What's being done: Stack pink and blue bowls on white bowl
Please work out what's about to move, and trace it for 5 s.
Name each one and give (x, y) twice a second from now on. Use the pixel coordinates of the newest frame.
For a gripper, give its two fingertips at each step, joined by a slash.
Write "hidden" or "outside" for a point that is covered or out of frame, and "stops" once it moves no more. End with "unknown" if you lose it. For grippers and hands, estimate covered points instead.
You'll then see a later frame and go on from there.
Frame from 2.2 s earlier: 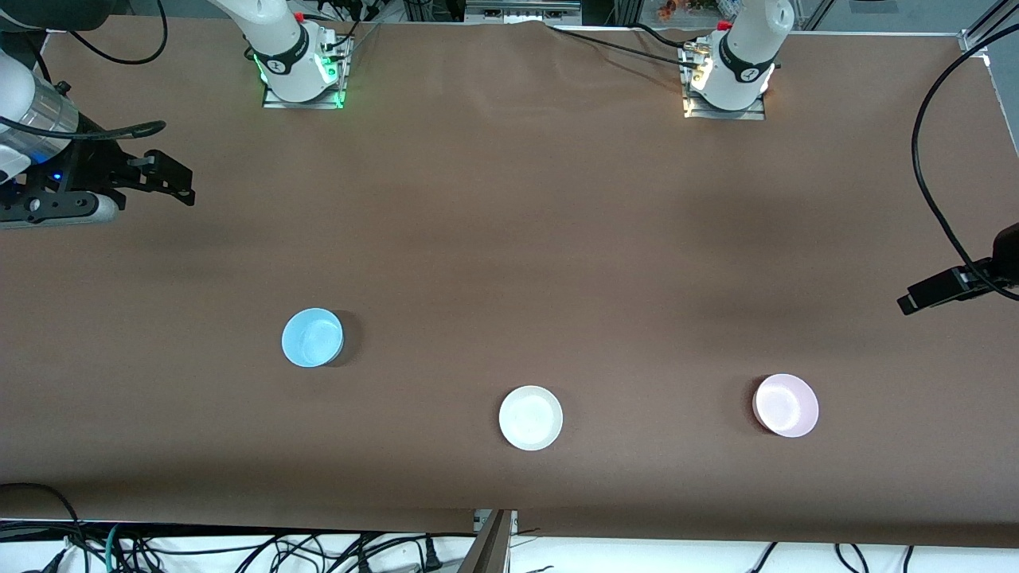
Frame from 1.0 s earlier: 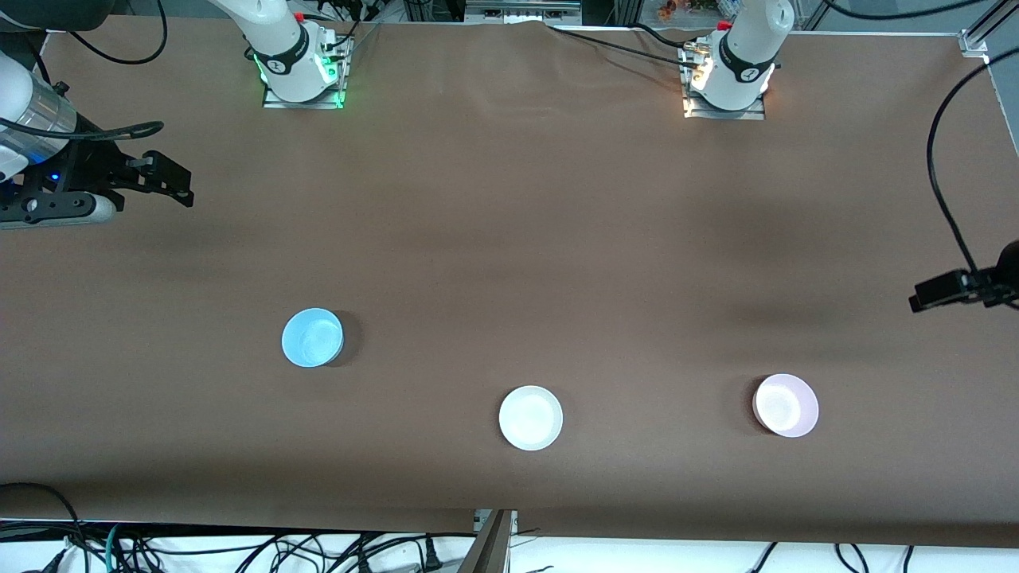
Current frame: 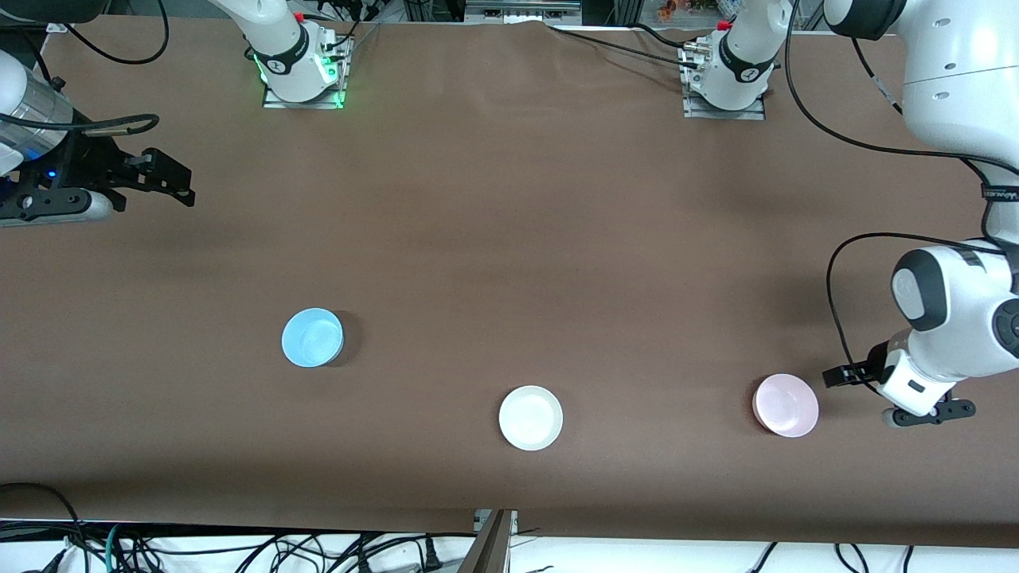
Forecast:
pink bowl: (785, 404) (785, 404) (785, 404) (785, 404) (786, 403) (787, 402) (788, 401) (788, 401) (780, 404) (755, 412) (730, 420)
robot's left gripper: (826, 382)/(867, 376) (807, 386)/(845, 380) (798, 389)/(830, 384) (801, 390)/(822, 387) (803, 390)/(818, 388) (803, 392)/(814, 391) (803, 395)/(817, 393) (808, 400)/(820, 398) (811, 399)/(816, 398) (813, 400)/(814, 399) (787, 410)/(788, 410)
robot's right gripper: (126, 206)/(189, 202) (127, 206)/(190, 201) (127, 206)/(190, 201) (145, 226)/(205, 222) (220, 295)/(270, 291) (242, 319)/(289, 316) (250, 336)/(293, 334) (264, 336)/(291, 335) (271, 333)/(295, 332) (278, 333)/(289, 333) (285, 333)/(286, 333)

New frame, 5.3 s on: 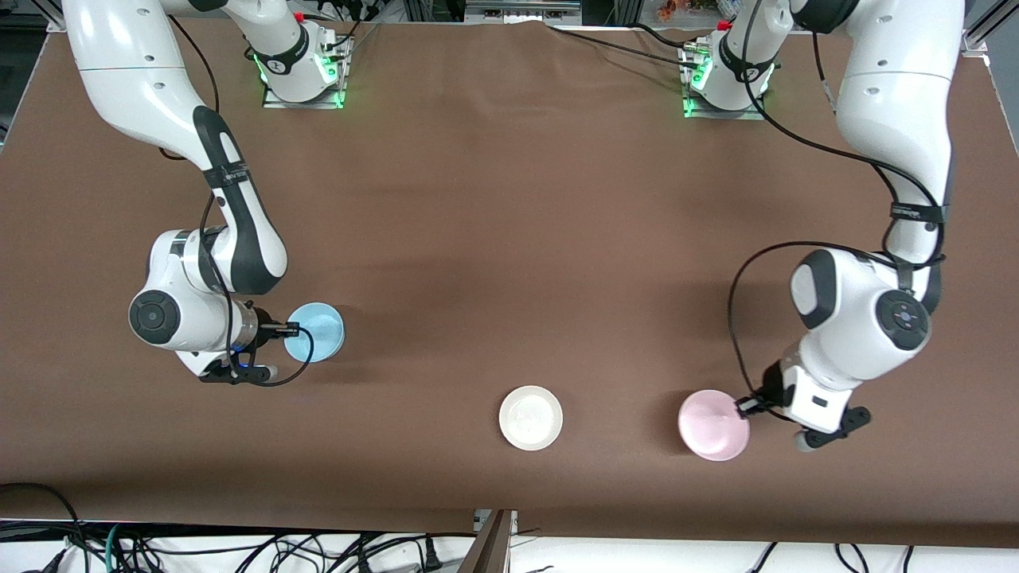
pink bowl: (713, 425) (652, 418) (591, 411) (560, 416) (542, 415) (536, 413) stops
robot's left gripper: (738, 413)/(738, 413) (627, 383)/(628, 383) (603, 387)/(603, 387) (586, 400)/(587, 400) (566, 399)/(567, 399) (561, 397)/(561, 397) (557, 397)/(558, 396) (557, 396)/(557, 396) (557, 398)/(558, 397) (552, 405)/(567, 396) (573, 409)/(582, 403)

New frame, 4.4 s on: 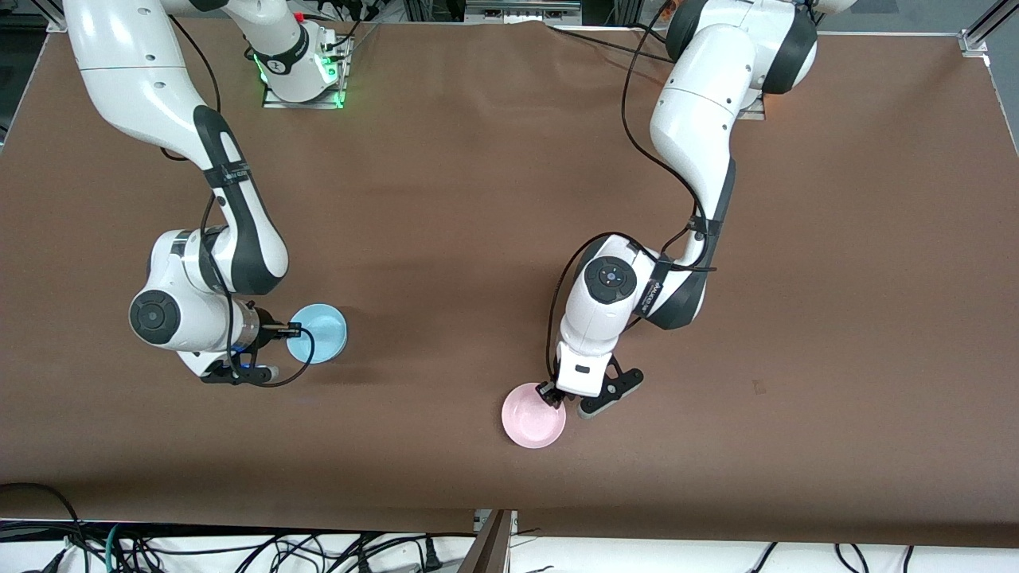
blue bowl: (315, 333) (315, 333) (334, 338) (383, 346) (443, 376) (498, 398) (524, 405) (525, 410) (530, 409) (533, 402) (529, 392)
robot's left gripper: (553, 404)/(566, 396) (567, 408)/(577, 401) (581, 405)/(581, 405) (569, 404)/(569, 403) (636, 410)/(637, 410) (820, 380)/(821, 379) (945, 342)/(946, 342) (941, 335)/(942, 334) (959, 330)/(959, 330) stops
robot's right gripper: (288, 333)/(289, 333) (288, 333)/(289, 333) (304, 335)/(305, 335) (351, 338)/(352, 338) (418, 362)/(418, 363) (477, 383)/(478, 384) (503, 388)/(504, 389) (503, 396)/(504, 396) (510, 394)/(510, 394) (511, 389)/(511, 389) (506, 380)/(506, 380)

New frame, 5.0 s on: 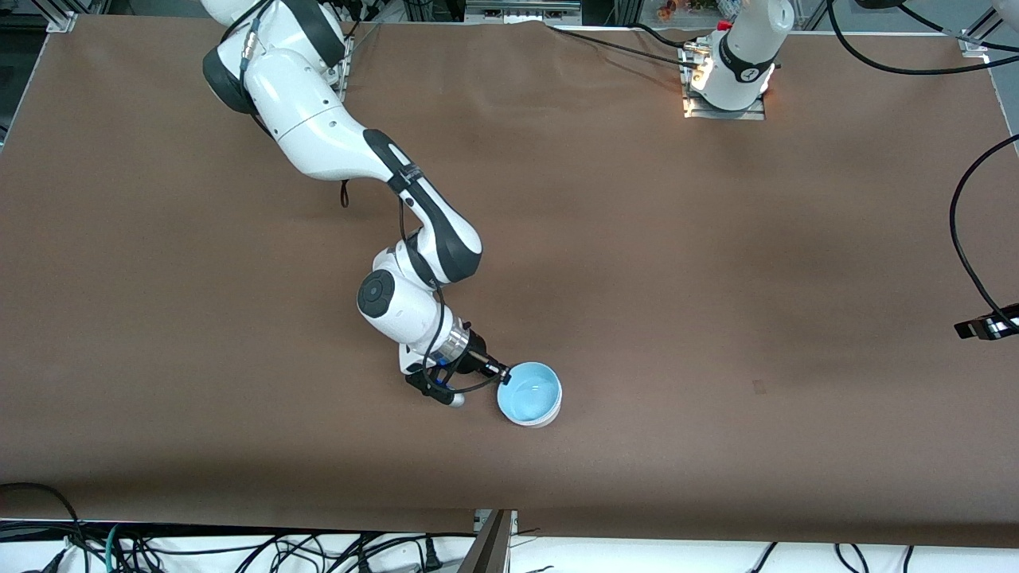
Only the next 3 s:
robot's left gripper: (958, 330)/(959, 330) (930, 334)/(930, 333) (882, 268)/(883, 268) (913, 193)/(935, 190) (842, 231)/(891, 227) (840, 223)/(895, 222) (840, 225)/(903, 225)
robot's right gripper: (506, 380)/(506, 380) (502, 378)/(504, 379) (493, 366)/(517, 376) (433, 364)/(473, 378) (295, 331)/(345, 335) (224, 242)/(279, 241) (189, 206)/(245, 200)

